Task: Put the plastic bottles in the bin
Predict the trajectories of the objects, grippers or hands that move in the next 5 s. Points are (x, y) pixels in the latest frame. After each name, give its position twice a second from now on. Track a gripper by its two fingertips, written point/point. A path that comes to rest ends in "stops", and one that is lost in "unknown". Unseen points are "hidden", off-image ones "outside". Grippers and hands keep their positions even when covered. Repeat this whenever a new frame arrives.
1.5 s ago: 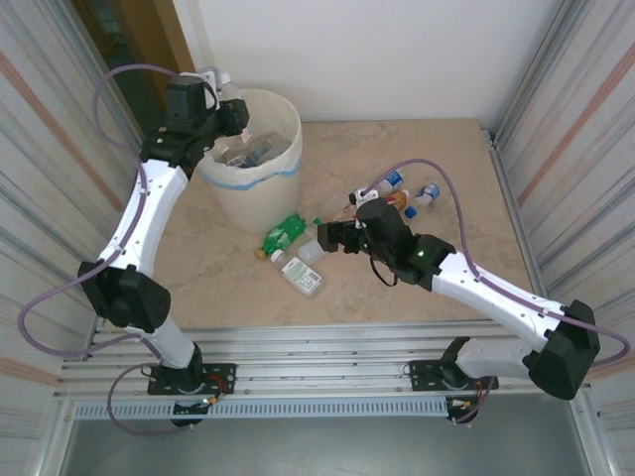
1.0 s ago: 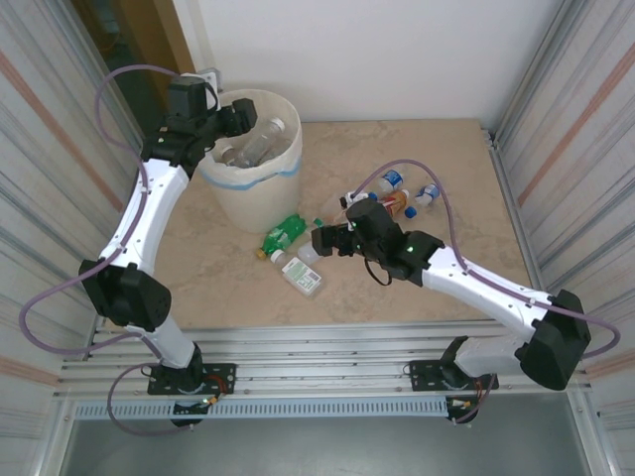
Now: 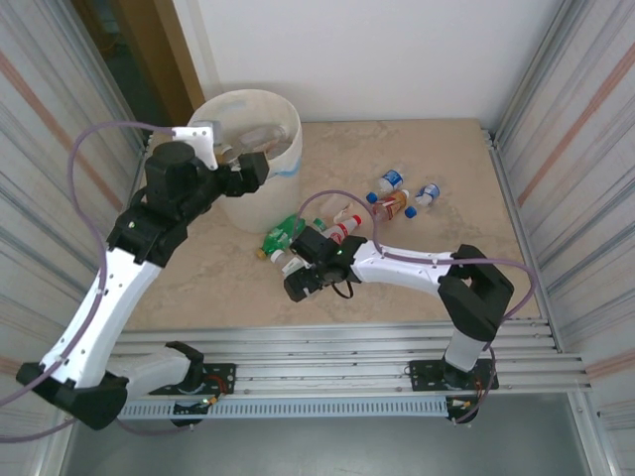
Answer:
square bottle with white and green label: (298, 274) (296, 275) (294, 275) (290, 268) (285, 255) (286, 240) (296, 221) (306, 202) (308, 198) (299, 195) (272, 142)
robot's left gripper: (223, 156)/(261, 155) (206, 187)/(243, 181) (205, 188)/(241, 181) (204, 189)/(240, 182) (205, 189)/(241, 182) (220, 190)/(255, 186) (269, 201)/(299, 201) (297, 194)/(315, 193) (301, 193)/(311, 192) (291, 189)/(302, 189) (259, 134)/(273, 135)
robot's right gripper: (295, 288)/(323, 270) (294, 293)/(321, 274) (293, 293)/(313, 275) (292, 294)/(307, 280) (285, 283)/(301, 267) (296, 251)/(315, 236) (306, 223)/(326, 210) (299, 223)/(319, 209) (298, 222)/(317, 208) (293, 224)/(324, 204) (310, 219)/(345, 203)

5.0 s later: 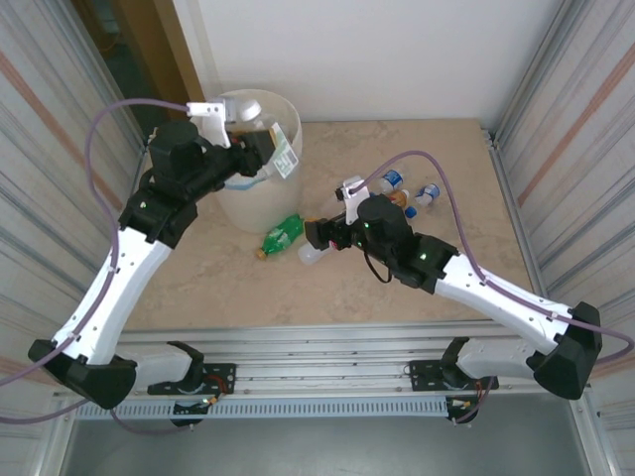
square bottle with white and green label: (272, 142) (265, 127) (259, 113) hidden hidden hidden (253, 136) stops
robot's left gripper: (259, 132)/(272, 133) (237, 91)/(253, 90) (242, 96)/(256, 91) (240, 111)/(262, 97) (223, 111)/(249, 95) (252, 124)/(283, 119) (280, 201)/(313, 210) (251, 246)/(282, 250) (252, 244)/(285, 245) (255, 244)/(287, 244) (263, 242)/(290, 241)
robot's right gripper: (310, 219)/(345, 203) (324, 214)/(361, 203) (327, 216)/(364, 206) (331, 220)/(368, 211) (331, 220)/(368, 211) (339, 217)/(376, 209) (377, 207)/(414, 213) (389, 206)/(426, 215) (387, 207)/(424, 216) (387, 210)/(423, 219) (385, 214)/(421, 222)

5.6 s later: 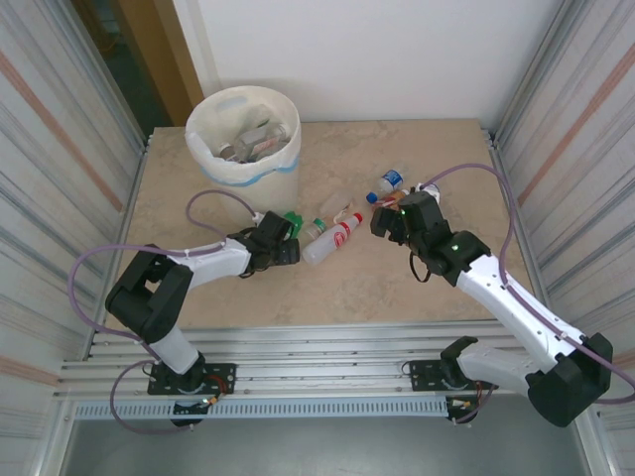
square bottle with white and green label: (252, 134) (253, 131) (252, 128) (250, 126) (250, 126) (250, 126) (250, 126) (250, 126) (250, 126) (249, 123) (248, 121)
green bottle with yellow cap: (282, 234) (283, 233) (282, 232) hidden hidden (299, 215) (295, 142) (254, 115) (225, 102) (222, 127) (222, 142)
robot's left gripper: (261, 252)/(291, 250) (262, 238)/(292, 236) (271, 239)/(293, 237) (266, 247)/(285, 244) (263, 253)/(282, 252) (288, 234)/(309, 236) (272, 147)/(294, 146) (233, 122)/(253, 115) (218, 126)/(238, 118) (206, 128)/(235, 115) (212, 129)/(242, 118)

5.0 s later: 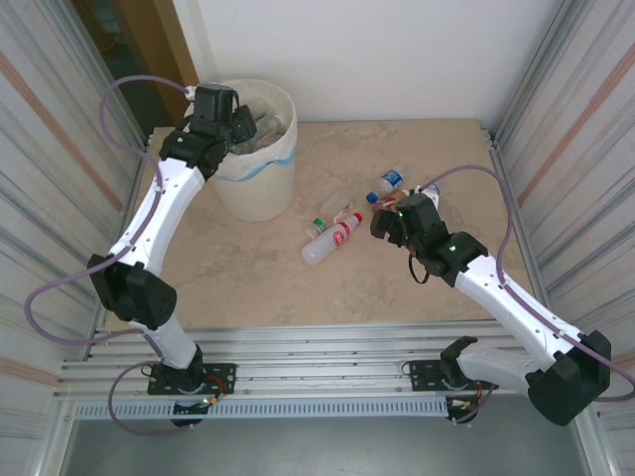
clear bottle with red cap and label: (331, 239) (331, 239) (331, 239) (331, 239) (331, 239) (334, 239) (337, 237) (340, 237) (328, 182) (280, 122) (243, 87)
robot's left gripper: (213, 129)/(242, 118) (265, 140)/(301, 144) (305, 210)/(332, 222) (325, 236)/(345, 247) (327, 232)/(346, 243) (326, 234)/(343, 244) (328, 240)/(342, 248) (334, 243)/(344, 249) (322, 190)/(334, 195) (255, 115)/(269, 114) (233, 101)/(246, 98)
robot's right gripper: (382, 218)/(418, 227) (391, 218)/(428, 228) (414, 215)/(449, 231) (417, 217)/(452, 234) (418, 218)/(454, 235) (419, 218)/(454, 236) (419, 219)/(454, 236) (419, 220)/(454, 237) stops

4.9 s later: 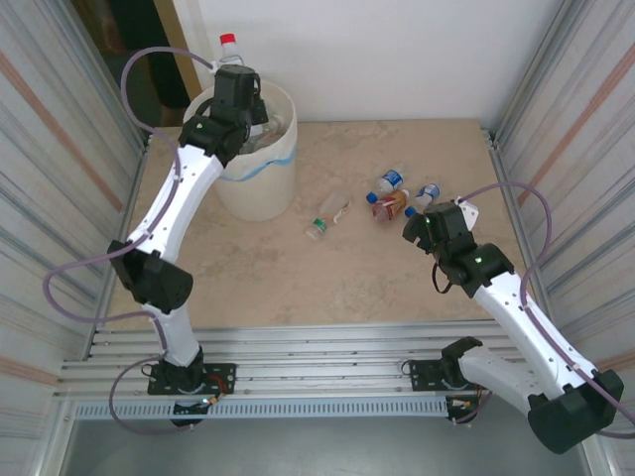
clear bottle with red cap and label: (243, 87) hidden hidden hidden (227, 135) stops
robot's left gripper: (237, 100)/(250, 97) (219, 116)/(233, 112) (211, 132)/(236, 124) (217, 122)/(242, 115) (262, 112)/(290, 112) (302, 143)/(341, 156) (316, 185)/(349, 199) (313, 200)/(343, 211) (318, 198)/(345, 207) (323, 203)/(345, 211) (324, 208)/(343, 214)

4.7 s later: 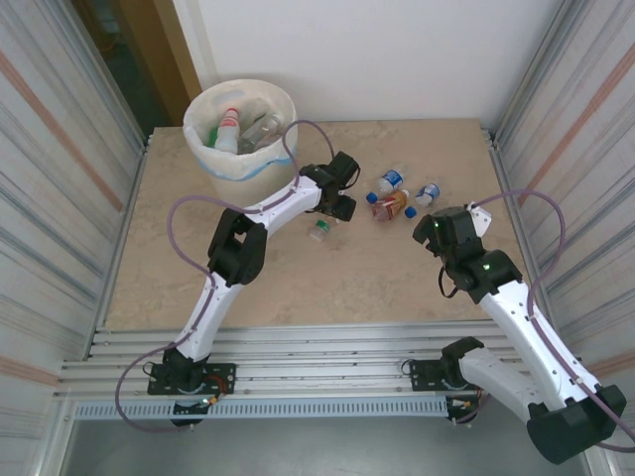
clear bottle with green band: (330, 215) (334, 216) (338, 211) (327, 160) (274, 110) (223, 97) (222, 115) (224, 124) (225, 128) (227, 132) (228, 135)
robot's left gripper: (323, 205)/(344, 213) (326, 208)/(342, 214) (335, 203)/(351, 210) (330, 144)/(350, 152) (249, 96)/(272, 95) (214, 101)/(235, 94) (206, 113)/(229, 105) (202, 124)/(231, 114) (205, 124)/(239, 111) (214, 110)/(235, 103) (218, 110)/(236, 105)

